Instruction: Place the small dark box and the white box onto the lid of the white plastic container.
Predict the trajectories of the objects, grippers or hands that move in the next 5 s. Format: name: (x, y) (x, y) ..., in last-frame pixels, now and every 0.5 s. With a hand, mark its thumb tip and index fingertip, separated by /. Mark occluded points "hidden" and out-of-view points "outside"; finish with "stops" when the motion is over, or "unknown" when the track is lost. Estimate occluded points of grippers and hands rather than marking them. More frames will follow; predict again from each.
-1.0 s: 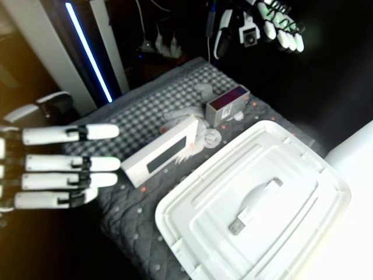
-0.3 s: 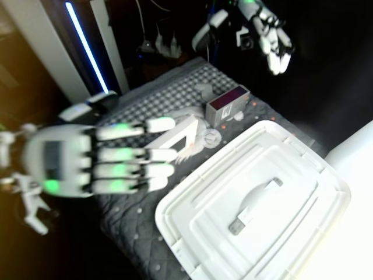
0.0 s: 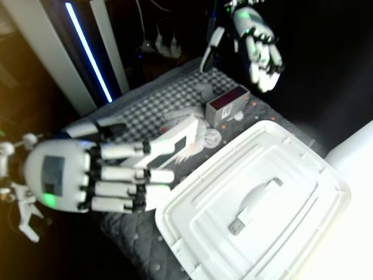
small dark box: (227, 106) (227, 106) (227, 106) (228, 104) (228, 103) (228, 103) (226, 103) (224, 103) (223, 99) (227, 101) (235, 106)
flat white box: (160, 151) (160, 151) (160, 151) (158, 149) (157, 147) (157, 146) (157, 146) (157, 145) (157, 144) (160, 146) (166, 150)
left robot hand: (126, 127)/(174, 147) (138, 129)/(189, 145) (142, 129)/(190, 144) (139, 141)/(172, 151) (138, 145)/(165, 153) (138, 145)/(165, 152) (138, 144)/(165, 152) (138, 144)/(165, 152) (138, 143)/(165, 151) (138, 146)/(166, 155) (139, 152)/(169, 161)
right robot hand: (203, 72)/(255, 82) (200, 82)/(243, 104) (199, 85)/(237, 110) (212, 88)/(231, 104) (217, 90)/(228, 102) (215, 91)/(228, 105) (208, 91)/(225, 111) (200, 92)/(223, 118) (206, 93)/(223, 117) (213, 96)/(229, 121) (220, 100)/(238, 127)

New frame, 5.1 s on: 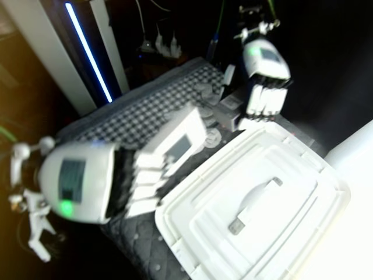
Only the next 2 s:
small dark box: (237, 107) (256, 126) (274, 148) (288, 178) (291, 177)
flat white box: (167, 150) (192, 173) (217, 201) (236, 243) (238, 244)
left robot hand: (139, 153)/(169, 163) (171, 166)/(206, 182) (194, 170)/(240, 190) (178, 134)/(252, 155) (156, 110)/(227, 113)
right robot hand: (221, 100)/(240, 128) (237, 117)/(269, 149) (246, 128)/(294, 162) (230, 116)/(297, 138) (219, 96)/(277, 95)

